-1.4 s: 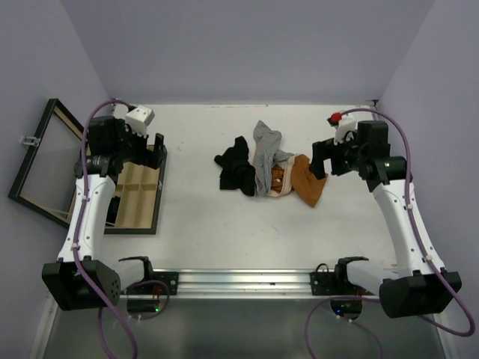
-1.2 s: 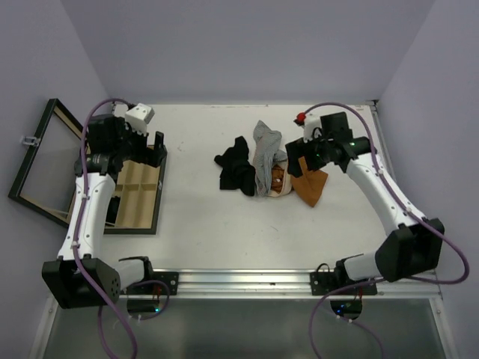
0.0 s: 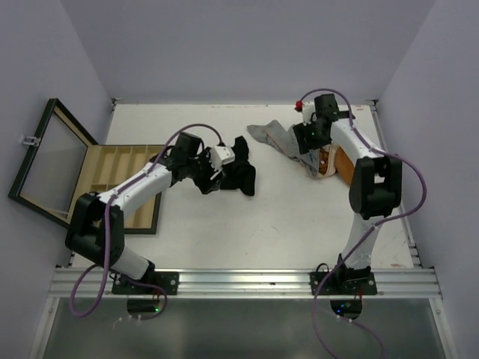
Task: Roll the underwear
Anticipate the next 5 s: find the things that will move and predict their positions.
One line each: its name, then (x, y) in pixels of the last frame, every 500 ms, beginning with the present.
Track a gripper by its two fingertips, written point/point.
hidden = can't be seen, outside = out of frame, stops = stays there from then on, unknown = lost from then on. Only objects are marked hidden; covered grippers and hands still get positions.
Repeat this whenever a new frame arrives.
black underwear: (237, 169) (237, 169) (237, 169) (238, 165) (240, 158) (242, 156) (249, 166) (251, 157) (251, 198) (247, 212) (247, 210)
robot's left gripper: (211, 174)/(219, 188) (213, 176)/(220, 193) (213, 182)/(222, 194) (223, 180)/(227, 183) (214, 177)/(214, 177) (215, 154)/(215, 154) (211, 163)/(211, 163) (211, 149)/(211, 149) (204, 191)/(204, 191) (219, 168)/(222, 166) (194, 153)/(200, 158)
robot's right gripper: (300, 153)/(313, 147) (256, 186)/(269, 183) (244, 194)/(257, 193) (252, 192)/(254, 192) (269, 173)/(269, 173) (287, 143)/(287, 143) (293, 146)/(293, 146) (288, 133)/(288, 133) (302, 181)/(302, 181) (279, 185)/(282, 180) (290, 181)/(292, 178)

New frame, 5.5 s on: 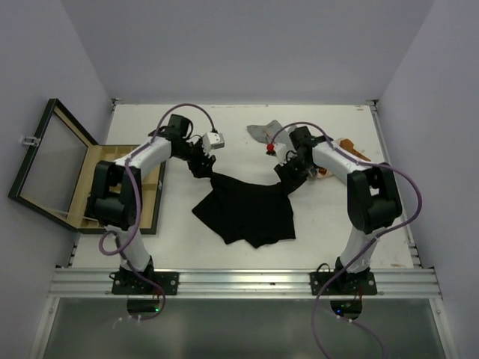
black underwear: (247, 210) (247, 210) (247, 210) (248, 211) (248, 212) (249, 216) (250, 218) (248, 213) (243, 199) (241, 192) (241, 195)
robot's left gripper: (209, 164)/(213, 176) (201, 177)/(204, 187) (196, 193)/(201, 202) (197, 202)/(200, 207) (197, 209)/(197, 209) (190, 208)/(192, 213) (206, 178)/(209, 182) (221, 184)/(223, 186) (235, 149)/(240, 155) (221, 161)/(225, 171) (242, 219)/(243, 228)
robot's right gripper: (285, 194)/(288, 192) (297, 200)/(298, 200) (281, 169)/(286, 165) (283, 189)/(287, 186) (289, 195)/(289, 195) (296, 202)/(300, 199) (293, 177)/(294, 176) (294, 211)/(294, 211) (276, 215)/(277, 215) (272, 193)/(273, 193) (277, 211)/(277, 211)

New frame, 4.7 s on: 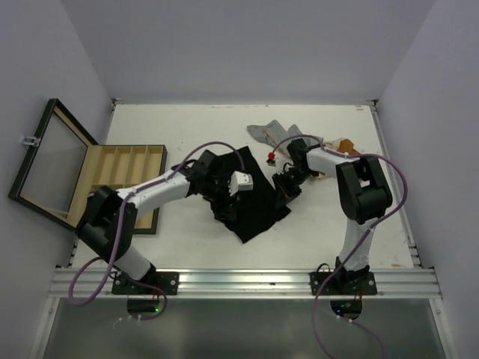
black underwear: (241, 192) (242, 197) (242, 200) (242, 200) (242, 200) (242, 200) (242, 193) (241, 189) (248, 200) (259, 214) (258, 215)
robot's left gripper: (234, 208)/(235, 218) (235, 226)/(236, 236) (221, 154)/(226, 165) (206, 151)/(214, 157) (205, 155)/(212, 160) (208, 157)/(211, 159) (210, 156)/(210, 156) (208, 142)/(208, 142) (223, 191)/(223, 191) (237, 224)/(238, 232) (236, 192)/(240, 199)
robot's right gripper: (277, 208)/(277, 208) (275, 222)/(275, 222) (257, 164)/(262, 161) (256, 157)/(266, 153) (253, 154)/(260, 151) (253, 155)/(255, 154) (252, 148)/(253, 148) (256, 146)/(256, 146) (270, 173)/(271, 172) (287, 220)/(288, 213) (281, 209)/(283, 206)

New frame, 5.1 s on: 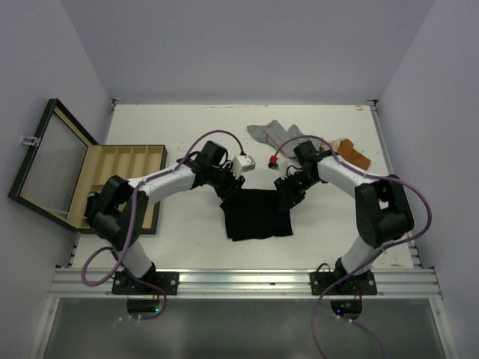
black underwear: (258, 215) (249, 206) (240, 197) (235, 193) (234, 193) (234, 193) (235, 194) (235, 194) (235, 194) (232, 194) (230, 194)
robot's left gripper: (237, 194)/(240, 199) (219, 183)/(222, 187) (231, 161)/(236, 170) (254, 187)/(257, 196) (260, 191)/(262, 199) (265, 193)/(265, 193) (266, 198)/(266, 198) (266, 201)/(268, 208) (265, 201)/(268, 210) (256, 191)/(260, 202) (220, 221)/(220, 225)
robot's right gripper: (279, 212)/(281, 210) (263, 199)/(267, 198) (267, 188)/(268, 188) (269, 203)/(270, 203) (267, 203)/(267, 203) (267, 203)/(267, 203) (267, 203)/(267, 203) (271, 202)/(272, 203) (265, 196)/(266, 196) (262, 197)/(262, 198) (262, 198)/(262, 198)

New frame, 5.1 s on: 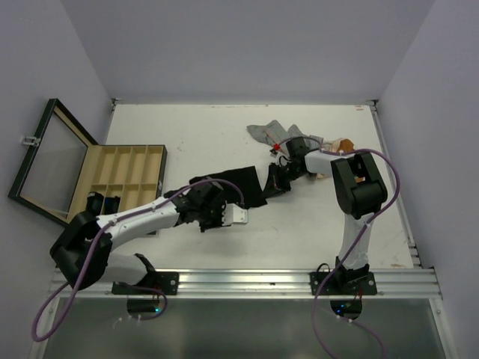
black underwear: (230, 194) (230, 194) (230, 194) (230, 194) (231, 198) (231, 199) (231, 201) (220, 200) (226, 200) (226, 200) (226, 204)
robot's left gripper: (220, 223)/(220, 227) (220, 219)/(220, 224) (221, 216)/(221, 219) (215, 222)/(215, 222) (214, 222)/(213, 231) (211, 171)/(214, 177) (212, 179)/(216, 181) (210, 174)/(214, 176) (231, 173)/(236, 178) (210, 180)/(215, 184) (205, 197)/(209, 200)
robot's right gripper: (262, 198)/(262, 198) (262, 198)/(262, 198) (262, 198)/(262, 198) (262, 198)/(263, 199) (262, 206)/(262, 206) (252, 172)/(259, 171) (246, 178)/(250, 178) (256, 192)/(258, 192) (264, 197)/(267, 197) (253, 195)/(256, 195) (257, 201)/(260, 200)

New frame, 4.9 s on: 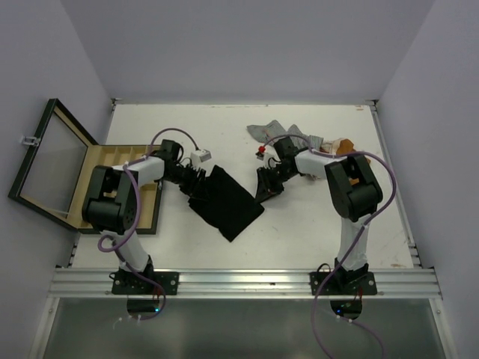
black underwear: (226, 203) (227, 205) (229, 207) (235, 207) (242, 207) (247, 206) stops
robot's left gripper: (204, 195)/(209, 198) (216, 168)/(222, 175) (226, 174)/(234, 175) (226, 171)/(234, 171) (241, 179)/(247, 180) (231, 180)/(237, 178) (235, 195)/(240, 196) (228, 201)/(234, 203) (214, 194)/(214, 212) (214, 206)/(210, 225) (216, 200)/(213, 220)
robot's right gripper: (256, 202)/(259, 202) (245, 183)/(257, 180) (239, 194)/(248, 203) (255, 189)/(265, 191) (252, 189)/(261, 197) (256, 190)/(264, 197) (251, 202)/(260, 206) (257, 204)/(264, 206) (269, 217)/(271, 209) (278, 239)/(277, 224) (278, 234)/(275, 218)

